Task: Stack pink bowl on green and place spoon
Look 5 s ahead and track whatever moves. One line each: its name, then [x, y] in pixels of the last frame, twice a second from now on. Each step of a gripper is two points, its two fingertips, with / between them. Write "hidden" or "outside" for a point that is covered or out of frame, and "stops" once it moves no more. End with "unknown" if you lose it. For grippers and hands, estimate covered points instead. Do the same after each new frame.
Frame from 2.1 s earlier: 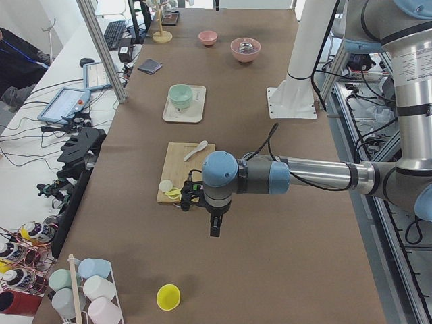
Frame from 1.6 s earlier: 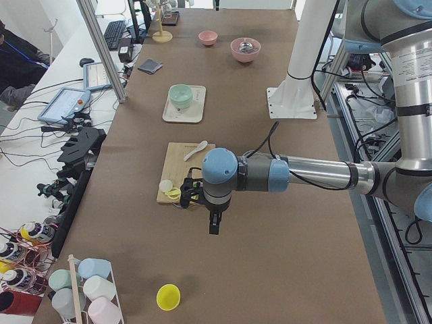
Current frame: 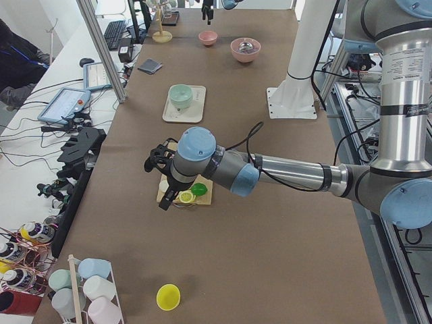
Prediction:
small pink bowl: [208, 38] [208, 38] [208, 38] [208, 38] [207, 38] [207, 38] [203, 43] [192, 55] [181, 67] [179, 76] [179, 84]
robot's left gripper: [166, 205]/[180, 184] [166, 205]/[180, 185] [168, 207]/[182, 186] [170, 209]/[184, 188] [172, 210]/[185, 189] stops
robot's right gripper: [209, 27]/[205, 22] [212, 33]/[208, 28] [212, 34]/[208, 29] [211, 35]/[207, 30] [211, 36]/[208, 32] [208, 35]/[208, 35] [200, 35]/[199, 35] [190, 50]/[190, 49] [183, 64]/[183, 64] [181, 75]/[181, 74] [181, 83]/[181, 83]

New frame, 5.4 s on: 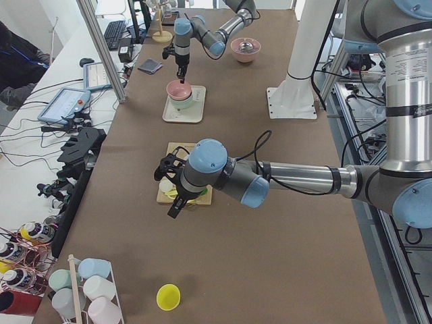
robot's left gripper: [173, 212]/[187, 191] [173, 212]/[187, 191] [174, 212]/[187, 191] [173, 210]/[187, 189] [175, 199]/[184, 177] [175, 176]/[176, 155] [177, 154]/[172, 137] [181, 150]/[174, 137] [186, 157]/[179, 145] [192, 158]/[185, 148] [190, 155]/[189, 152]
robot's right gripper: [183, 84]/[183, 84] [185, 85]/[185, 85] [185, 86]/[186, 85] [182, 86]/[185, 80] [181, 75]/[183, 66] [179, 47]/[178, 39] [183, 17]/[181, 10] [196, 0]/outside outside stops

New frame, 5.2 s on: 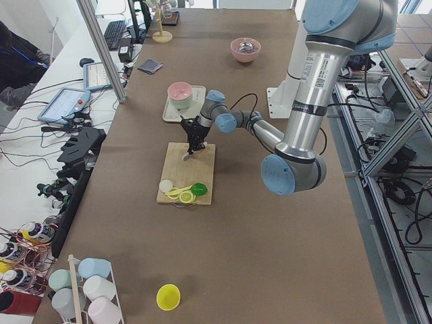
white spoon: [195, 150] [192, 133] [184, 111] [174, 92] [176, 93] [177, 96] [177, 97] [177, 97] [177, 97] hidden hidden
robot's left gripper: [190, 154]/[189, 152] [189, 141]/[189, 140] [179, 111]/[178, 110] [169, 95]/[168, 94] [174, 94]/[173, 93] [178, 95]/[175, 91] [184, 96]/[175, 85] [194, 102]/[190, 92] [186, 126]/[189, 115] [174, 170]/[183, 155] [188, 227]/[197, 205]

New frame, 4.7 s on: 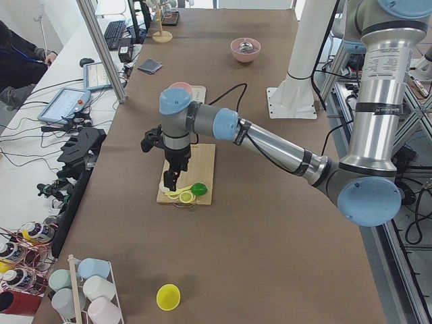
robot's left gripper: [174, 189]/[184, 171] [196, 237]/[204, 213] [202, 249]/[209, 224] [203, 249]/[209, 224] [207, 251]/[213, 225] [210, 252]/[215, 226] [210, 252]/[216, 226] [212, 253]/[217, 228] [216, 255]/[221, 229] stops
robot's right gripper: outside outside outside [212, 1]/outside [211, 2]/outside outside [216, 3]/outside [219, 7]/[217, 2] [218, 7]/[217, 2] [220, 7]/[219, 2] [221, 8]/[220, 3]

